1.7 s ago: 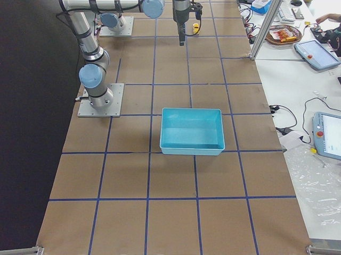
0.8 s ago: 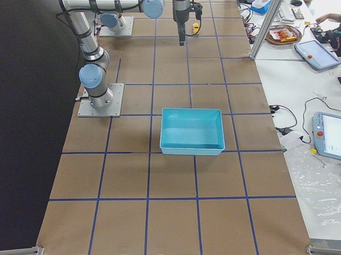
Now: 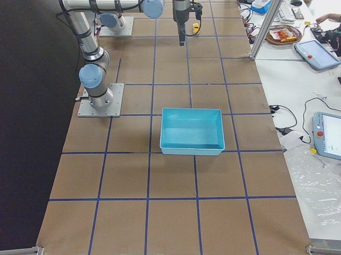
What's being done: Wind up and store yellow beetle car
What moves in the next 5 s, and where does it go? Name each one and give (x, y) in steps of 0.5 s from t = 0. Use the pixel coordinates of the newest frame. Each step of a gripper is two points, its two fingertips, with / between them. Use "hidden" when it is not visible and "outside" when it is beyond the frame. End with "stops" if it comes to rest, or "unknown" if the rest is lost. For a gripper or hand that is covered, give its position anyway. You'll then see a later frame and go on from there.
robot's left gripper: outside outside outside/(183, 1) (192, 6)/(185, 10) (197, 15)/(188, 17) (202, 21)/(192, 23) (201, 26)/(191, 27) (201, 27)/(191, 27) stops

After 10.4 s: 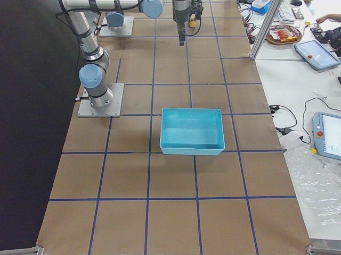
yellow beetle toy car: (192, 22) (192, 21) (192, 21) (192, 22) (192, 22) (192, 22) (193, 24) (195, 30) (197, 36) (198, 39) (198, 41)
robot's left gripper: (194, 24)/(189, 24) (194, 23)/(189, 24) (198, 18)/(189, 19) (199, 10)/(189, 11) (196, 7)/(187, 8) (196, 14)/(187, 15) (200, 18)/(191, 19) (200, 16)/(191, 18) (199, 9)/(190, 11) (193, 5)/(187, 9) outside/(178, 4)

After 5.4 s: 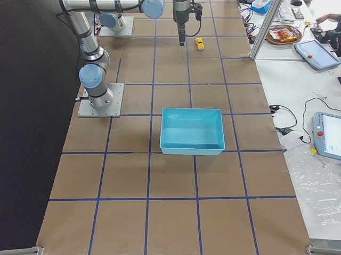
robot's right gripper: (181, 35)/(182, 46) (181, 35)/(182, 46) (181, 35)/(181, 46) (181, 35)/(181, 46) (180, 35)/(181, 46) (181, 38)/(180, 48) (184, 37)/(179, 47) (186, 40)/(174, 46) (186, 40)/(173, 40) (192, 38)/(179, 38) (198, 39)/(186, 39)

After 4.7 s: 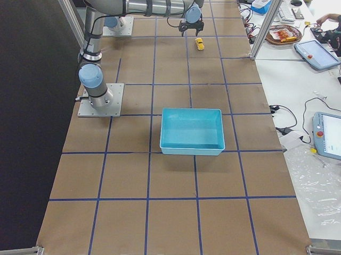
robot's right gripper: (196, 37)/(183, 37) (200, 39)/(188, 40) (203, 38)/(192, 39) (205, 39)/(194, 40) (203, 43)/(192, 43) (202, 46)/(191, 46) (201, 47)/(192, 47) (200, 47)/(194, 47) (203, 42)/(197, 43) (205, 41)/(199, 43) (204, 48)/(198, 51)

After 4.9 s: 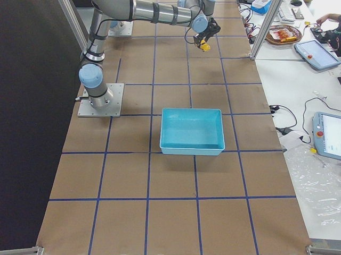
yellow beetle toy car: (204, 46) (196, 61) (191, 78) (188, 96) (185, 113) (187, 122) (187, 127) (187, 131) (187, 134) stops
robot's left gripper: outside outside outside/(180, 2) stops
robot's right gripper: (204, 46)/(198, 49) (198, 57)/(193, 61) (193, 77)/(189, 83) (188, 96)/(186, 103) (185, 110)/(184, 118) (186, 118)/(186, 126) (188, 125)/(187, 133) (187, 129)/(187, 136) (186, 130)/(186, 138) (188, 126)/(187, 140) (192, 119)/(191, 132)

